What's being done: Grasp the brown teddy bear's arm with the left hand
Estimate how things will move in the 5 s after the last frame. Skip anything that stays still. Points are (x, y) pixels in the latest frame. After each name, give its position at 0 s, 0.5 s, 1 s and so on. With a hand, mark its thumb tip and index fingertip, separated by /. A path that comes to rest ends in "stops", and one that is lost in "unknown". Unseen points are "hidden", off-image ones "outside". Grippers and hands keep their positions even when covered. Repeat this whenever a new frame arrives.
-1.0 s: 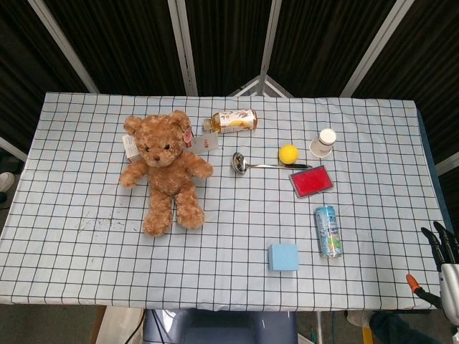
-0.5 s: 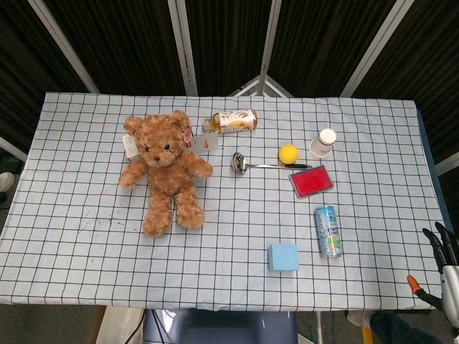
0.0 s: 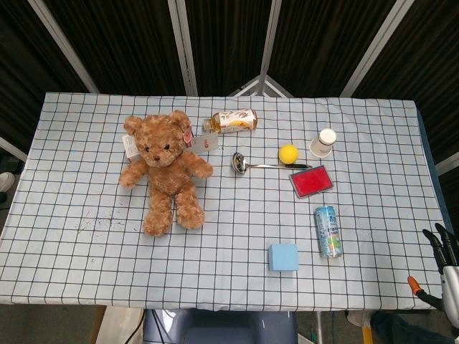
left robot hand: outside (40, 238)/(24, 206) (98, 211)/(83, 179) (126, 199)/(113, 171) (142, 191)/(127, 165) (145, 184)/(132, 163) (141, 180)/(132, 165) (137, 177)/(131, 166) stops

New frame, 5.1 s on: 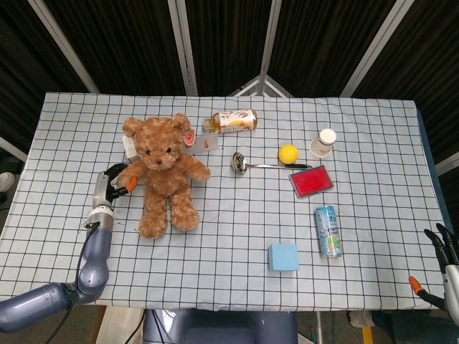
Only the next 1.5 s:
left robot hand: (136, 176)/(129, 165) (133, 178)/(127, 167) (138, 182)/(119, 157) (125, 195)/(105, 160)

